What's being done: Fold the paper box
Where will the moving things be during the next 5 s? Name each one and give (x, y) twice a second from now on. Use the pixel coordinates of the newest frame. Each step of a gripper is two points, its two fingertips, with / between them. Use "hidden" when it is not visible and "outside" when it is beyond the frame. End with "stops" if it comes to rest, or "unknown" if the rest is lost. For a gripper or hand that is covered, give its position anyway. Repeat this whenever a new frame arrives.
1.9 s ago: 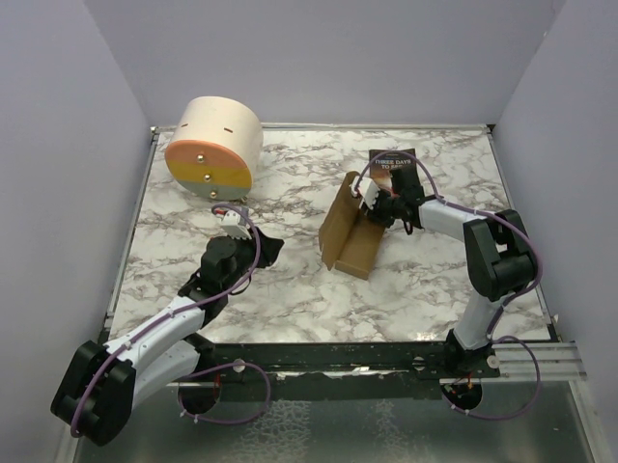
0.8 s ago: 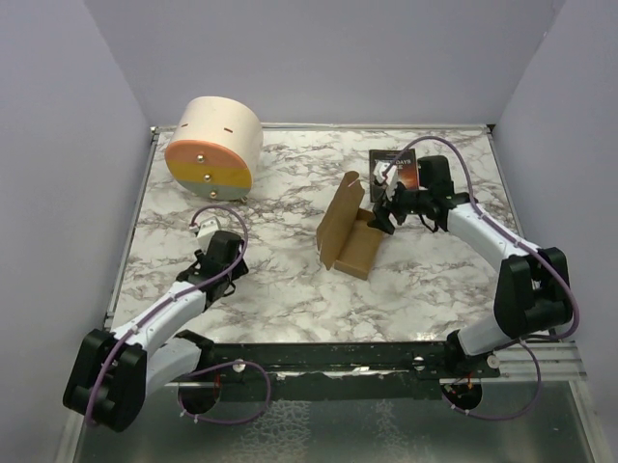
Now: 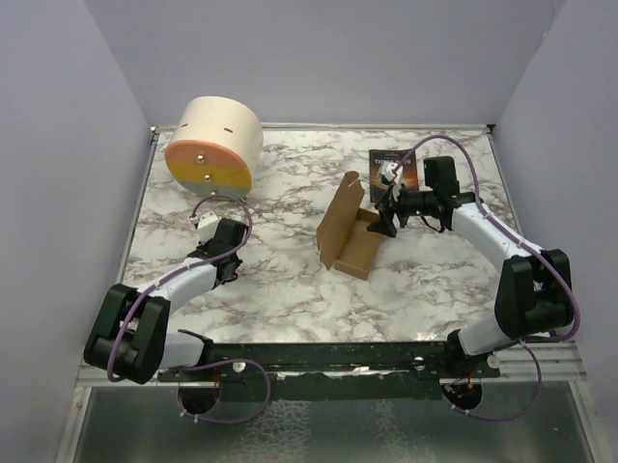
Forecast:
white marker with red cap: hidden hidden (280, 230) (332, 223) (370, 218) (374, 220) (364, 228) (357, 240) stops
robot's left gripper: (222, 263)/(227, 260) (228, 262)/(230, 261) (280, 237)/(282, 237) (335, 238)/(336, 239) (367, 225)/(369, 226) (366, 228)/(369, 229) (359, 233)/(361, 234) (352, 233)/(366, 239) (332, 229)/(350, 239) (297, 262)/(315, 269) (313, 256)/(328, 261)
robot's right gripper: (368, 227)/(376, 207) (371, 226)/(378, 207) (378, 224)/(384, 206) (383, 218)/(390, 201) (393, 212)/(402, 196) (400, 210)/(410, 195) stops

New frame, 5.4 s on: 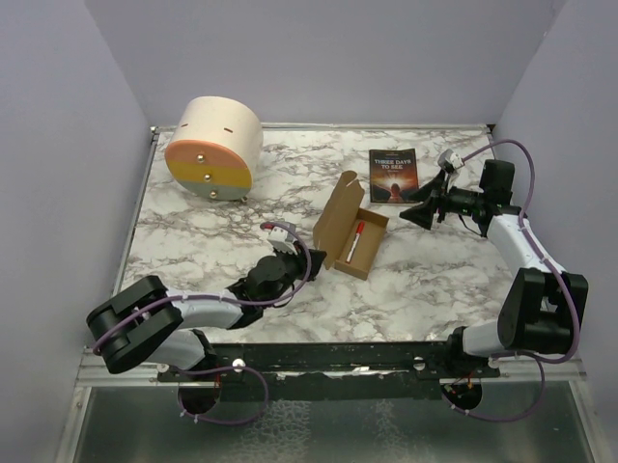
brown cardboard box: (350, 229) (341, 225) (341, 230) (349, 239) (353, 242) (358, 244) (361, 248) (362, 249) (364, 252) stops
white marker with red cap: (355, 242) (349, 241) (351, 247) (357, 258) (361, 262) (366, 263) (370, 268) (370, 270) (371, 272) stops
robot's left gripper: (322, 251)/(325, 252) (312, 243)/(312, 243) (308, 244)/(308, 244) (313, 249)/(313, 249) (317, 251)/(317, 251) (323, 248)/(323, 248) (325, 251)/(325, 251) stops
robot's right gripper: (401, 213)/(409, 196) (401, 214)/(410, 195) (398, 223)/(407, 197) (397, 225)/(406, 199) (397, 233)/(404, 204) (395, 234)/(402, 207) (401, 224)/(410, 199) (405, 224)/(413, 200) (405, 223)/(412, 201) (398, 225)/(403, 205) (400, 224)/(402, 215)

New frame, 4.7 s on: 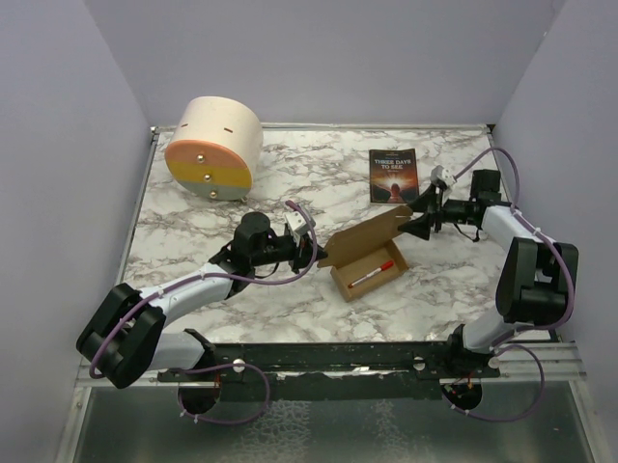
brown cardboard box: (365, 254) (365, 254) (359, 238) (354, 223) (351, 214) (346, 211) (342, 210) (340, 215) (338, 218) (337, 222) (337, 227)
robot's left gripper: (328, 253)/(328, 253) (327, 254)/(327, 254) (321, 228)/(321, 228) (318, 214)/(318, 214) (317, 208)/(318, 208) (314, 201)/(314, 201) (311, 202)/(311, 202) (309, 209)/(310, 209) (307, 212)/(308, 212) (306, 217)/(306, 217) (306, 220)/(306, 220)
robot's right gripper: (399, 227)/(403, 209) (400, 222)/(401, 218) (401, 216)/(402, 214) (392, 206)/(393, 205) (384, 199)/(386, 198) (377, 196)/(379, 196) (374, 197)/(375, 196) (372, 202)/(375, 201) (369, 206)/(371, 205) (368, 212)/(371, 211) (368, 217)/(371, 216)

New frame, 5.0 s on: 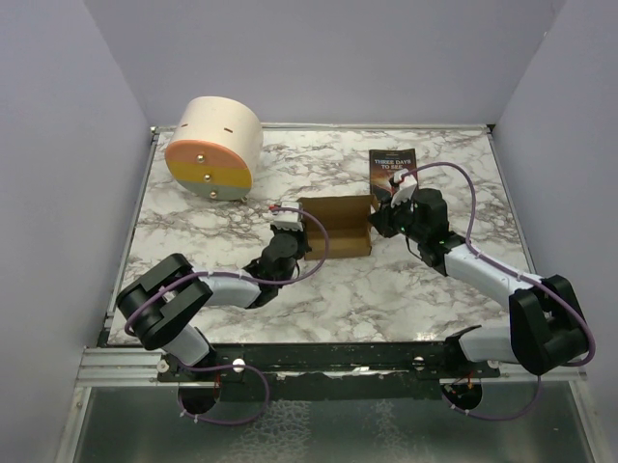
brown cardboard box: (337, 227) (337, 229) (337, 232) (337, 234) (337, 237) (337, 241) (339, 245) stops
robot's left gripper: (306, 220)/(306, 220) (306, 224)/(306, 224) (306, 226)/(307, 226) (306, 228)/(307, 228) (305, 231)/(305, 231) (305, 236)/(306, 236) (301, 239)/(309, 241) (285, 235)/(300, 241) (304, 205)/(309, 206) (325, 229)/(328, 230) (326, 235)/(329, 236)
robot's right gripper: (368, 217)/(371, 216) (368, 222)/(371, 221) (368, 225)/(371, 224) (367, 227)/(370, 226) (366, 233)/(369, 232) (368, 237)/(371, 235) (371, 238)/(374, 236) (371, 238)/(374, 236) (371, 238)/(374, 236) (373, 244)/(380, 238) (385, 261)/(394, 238)

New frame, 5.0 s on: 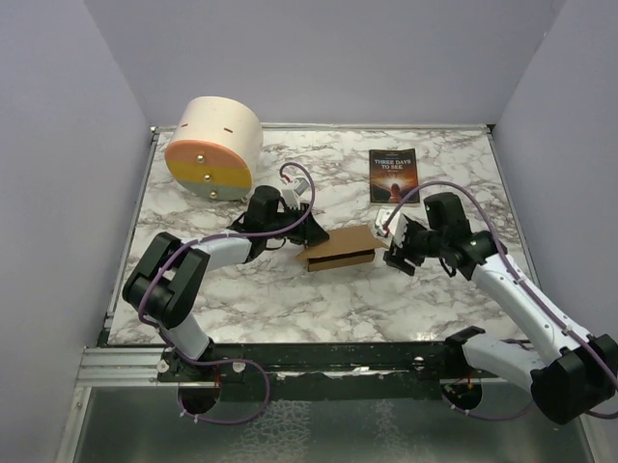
brown cardboard box: (340, 248) (340, 249) (340, 250) (341, 251) (339, 251) (338, 251) (339, 251) (343, 250) (347, 250) (350, 253) (351, 256)
robot's left gripper: (326, 235)/(329, 236) (326, 235)/(329, 236) (326, 238)/(327, 238) (324, 236)/(327, 237) (289, 240)/(291, 240) (292, 262)/(293, 262) (307, 251)/(307, 251) (307, 253)/(308, 253) (317, 254)/(317, 254) (298, 255)/(298, 255) (320, 241)/(322, 241)
robot's right gripper: (389, 264)/(395, 240) (359, 241)/(360, 229) (356, 251)/(357, 246) (352, 250)/(353, 243) (350, 245)/(351, 238) (349, 245)/(350, 239) (349, 245)/(350, 239) (349, 246)/(350, 239) (349, 246)/(350, 240) (349, 248)/(351, 241) (351, 253)/(353, 248)

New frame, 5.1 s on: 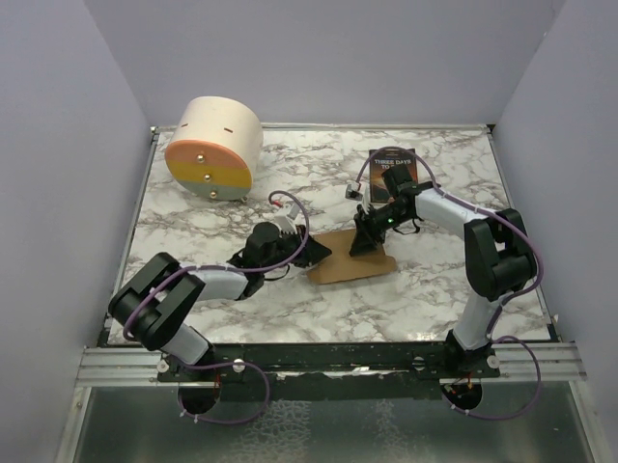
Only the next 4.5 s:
robot's left gripper: (328, 249)/(330, 249) (328, 253)/(329, 253) (326, 245)/(328, 245) (292, 242)/(308, 243) (300, 250)/(314, 248) (302, 256)/(316, 252) (306, 257)/(320, 251) (308, 258)/(321, 251) (321, 263)/(331, 255) (322, 264)/(328, 257)
robot's right gripper: (351, 253)/(353, 248) (364, 243)/(367, 236) (369, 242)/(372, 237) (382, 236)/(388, 229) (378, 244)/(383, 242) (380, 243)/(381, 243) stops

